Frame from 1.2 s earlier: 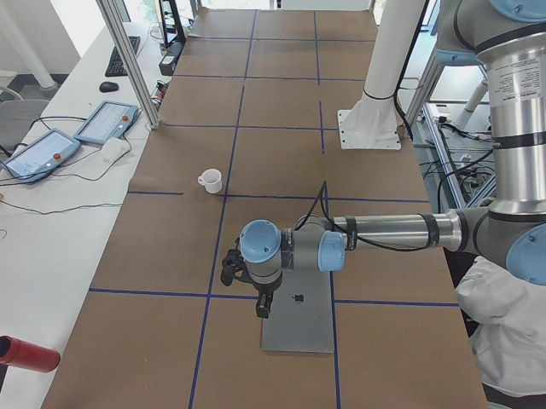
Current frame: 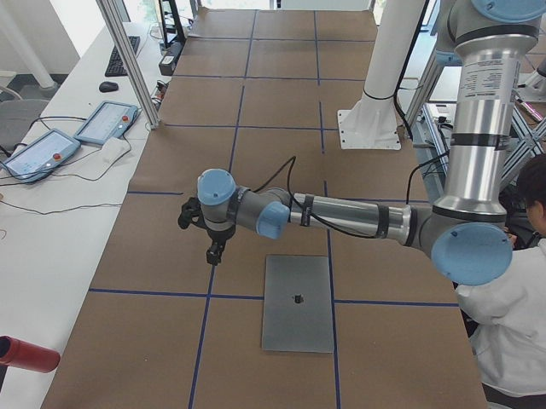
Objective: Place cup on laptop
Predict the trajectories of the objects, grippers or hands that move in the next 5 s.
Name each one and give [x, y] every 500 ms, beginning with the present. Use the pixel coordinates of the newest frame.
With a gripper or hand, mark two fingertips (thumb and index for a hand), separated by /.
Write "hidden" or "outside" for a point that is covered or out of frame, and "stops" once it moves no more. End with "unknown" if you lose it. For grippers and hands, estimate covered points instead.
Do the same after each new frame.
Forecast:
white cup: hidden hidden hidden [211, 181] [214, 178] [218, 193] [222, 212] [242, 239] [280, 274] [289, 285] [298, 296]
robot gripper: [213, 264]/[216, 258] [208, 239]/[210, 234] [202, 214]/[204, 209] [196, 189]/[198, 184] [201, 183]/[202, 180] [204, 198]/[204, 195] [206, 216]/[207, 213] [224, 244]/[225, 241] [260, 282]/[261, 279] [271, 295]/[271, 292] [281, 308]/[281, 305]
human hand on the right: outside outside outside [510, 236]/[513, 233] [510, 235]/[513, 232] [514, 236]/[516, 232] [519, 238]/[519, 232] [522, 239]/[520, 232] outside outside outside

